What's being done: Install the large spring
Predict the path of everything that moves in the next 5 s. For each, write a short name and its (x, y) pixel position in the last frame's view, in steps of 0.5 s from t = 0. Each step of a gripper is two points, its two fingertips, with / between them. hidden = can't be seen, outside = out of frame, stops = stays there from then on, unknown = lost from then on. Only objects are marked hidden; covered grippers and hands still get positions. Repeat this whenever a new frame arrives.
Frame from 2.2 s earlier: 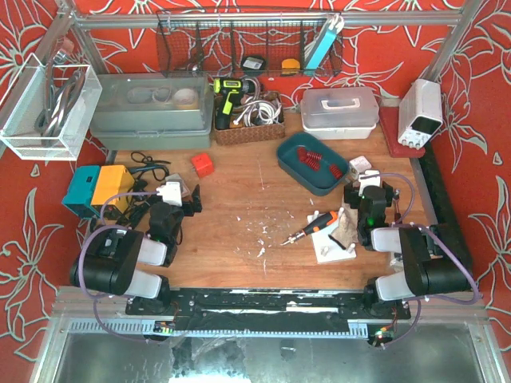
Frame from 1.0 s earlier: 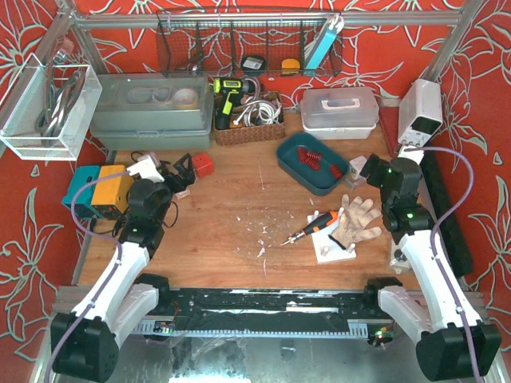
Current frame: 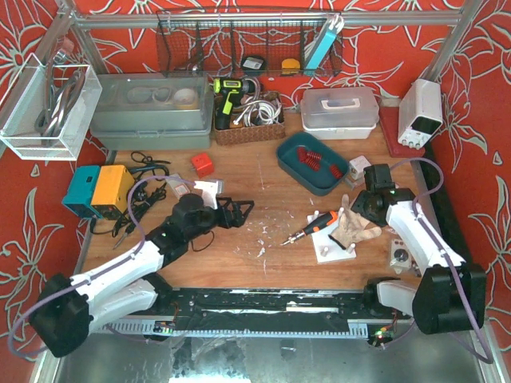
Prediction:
beige work glove: (354, 223) (354, 223) (354, 223) (354, 223) (354, 223) (363, 216) (374, 199) (379, 186) stops
robot's left gripper: (231, 199)/(253, 203) (240, 213)/(264, 223) (223, 211)/(248, 222) (221, 210)/(247, 220) (221, 210)/(247, 220) (221, 211)/(247, 220) (221, 211)/(247, 220) (221, 211)/(247, 220) (221, 211)/(247, 220) (227, 213)/(251, 224) (235, 215)/(257, 229)
robot's right gripper: (359, 206)/(375, 216) (357, 215)/(368, 222) (342, 213)/(352, 217) (340, 219)/(350, 223) (342, 220)/(350, 222) (352, 216)/(353, 217) (381, 191)/(381, 191) (379, 178)/(386, 181) (366, 183)/(386, 192) (352, 194)/(370, 206) (335, 210)/(348, 224)

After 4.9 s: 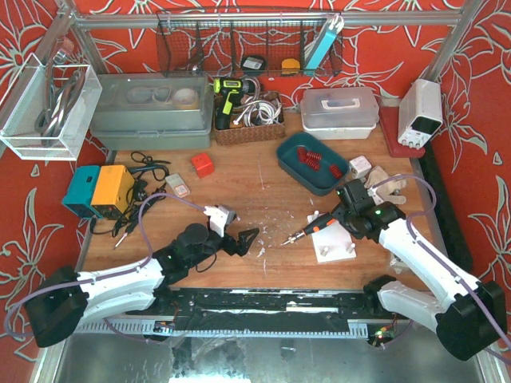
orange and black screwdriver: (314, 226) (314, 226) (314, 226) (315, 226) (318, 223) (312, 209) (289, 190) (260, 162) (242, 157) stops
robot's left gripper: (236, 215)/(258, 230) (228, 209)/(251, 222) (231, 213)/(252, 227) (232, 214)/(254, 229) (232, 214)/(254, 229) (227, 213)/(251, 226) (223, 212)/(247, 223) stops
robot's right gripper: (338, 211)/(353, 224) (328, 213)/(339, 227) (324, 213)/(335, 227) (326, 214)/(333, 223) (330, 210)/(336, 219) (325, 199)/(332, 208) (290, 176)/(297, 184) (259, 149)/(266, 155) (246, 144)/(253, 151) (249, 146)/(260, 157) (265, 141)/(282, 144)

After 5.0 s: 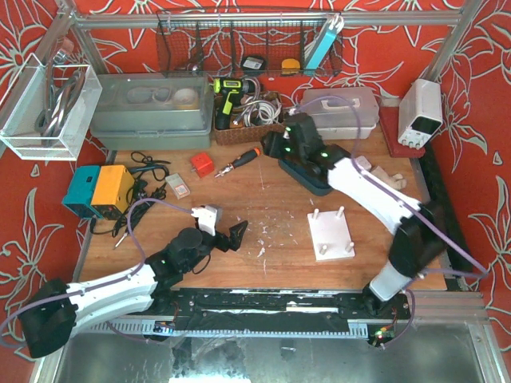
orange and black screwdriver: (240, 160) (248, 171) (244, 167) stops
large red spring: hidden (302, 154) (302, 154) hidden (302, 154) hidden hidden hidden hidden (276, 181) (261, 193)
robot's left gripper: (222, 211)/(246, 222) (237, 203)/(261, 214) (240, 209)/(263, 223) (241, 208)/(264, 222) (241, 208)/(264, 223) (241, 207)/(264, 222) (241, 207)/(264, 222) (242, 208)/(265, 222) (247, 214)/(264, 225) (244, 216)/(255, 224) (250, 202)/(261, 211)
robot's right gripper: (263, 140)/(280, 144) (310, 174)/(322, 171) (316, 158)/(323, 157) (306, 157)/(313, 154) (298, 152)/(307, 150) (298, 152)/(307, 151) (297, 154)/(305, 153) (300, 155)/(308, 154) (296, 151)/(305, 150) (269, 178)/(277, 179) (253, 188)/(261, 188)

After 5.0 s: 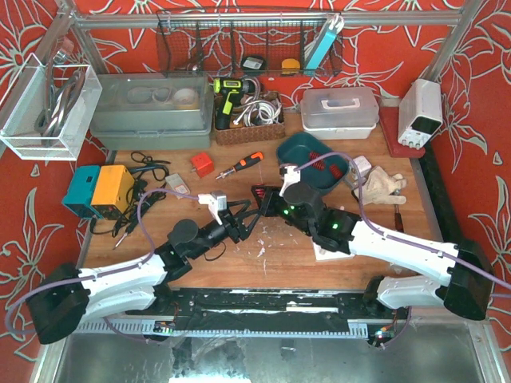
large red spring: (260, 193) (254, 196) (251, 198) (251, 202) (251, 211) (250, 218) (250, 223) (254, 222) (259, 219) hidden hidden
robot's left gripper: (250, 202)/(261, 211) (250, 203)/(261, 210) (250, 203)/(256, 208) (252, 206)/(257, 211) (252, 213)/(257, 221) (250, 217)/(255, 227) (251, 221)/(256, 231) (250, 220)/(255, 230) (227, 201)/(250, 220) (218, 204)/(243, 216) (219, 206)/(245, 218)
robot's right gripper: (253, 188)/(260, 189) (247, 192)/(255, 192) (241, 196)/(249, 196) (243, 199)/(251, 197) (245, 211)/(253, 207) (250, 217)/(262, 209) (243, 220)/(258, 211) (242, 219)/(248, 215) (274, 205)/(282, 202) (321, 194)/(330, 193) (336, 191)/(346, 190)

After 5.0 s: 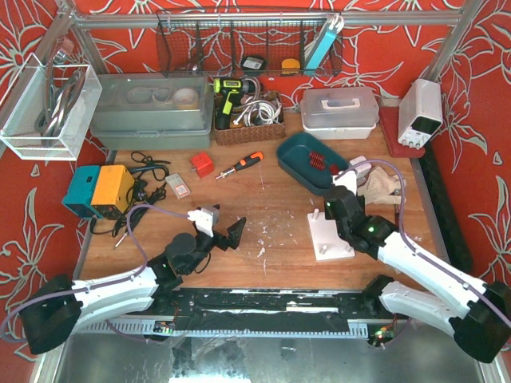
robot's left gripper: (219, 206)/(245, 218) (220, 206)/(245, 219) (220, 206)/(245, 219) (220, 206)/(245, 219) (221, 207)/(246, 220) (231, 205)/(255, 219) stops
robot's right gripper: (336, 191)/(345, 190) (340, 195)/(350, 196) (340, 196)/(349, 197) (338, 200)/(347, 201) (335, 202)/(349, 205) (324, 166)/(339, 166) (311, 157)/(319, 152) (309, 163)/(318, 157) (314, 167)/(320, 162) (311, 167)/(317, 162) (312, 163)/(319, 159)

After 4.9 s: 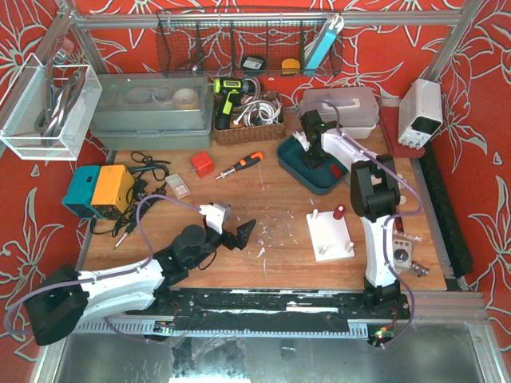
large red spring: hidden hidden (280, 188) (265, 192) (255, 194) (252, 193) (256, 204) (256, 213) (257, 215) (261, 216) (271, 215)
robot's left gripper: (231, 206)/(255, 221) (232, 207)/(251, 219) (230, 204)/(244, 213) (244, 200)/(259, 213) (246, 196)/(260, 206) (248, 197)/(255, 202) (253, 207)/(258, 215) (255, 211)/(260, 220) (256, 215)/(261, 224) (257, 216)/(262, 225) (247, 205)/(266, 231)
robot's right gripper: (312, 165)/(318, 160) (307, 156)/(316, 155) (279, 181)/(286, 181) (258, 192)/(265, 193) (247, 194)/(254, 194) (243, 195)/(250, 195) (249, 208)/(256, 204) (250, 207)/(259, 202) (250, 206)/(260, 201) (250, 208)/(257, 205) (278, 202)/(287, 198)

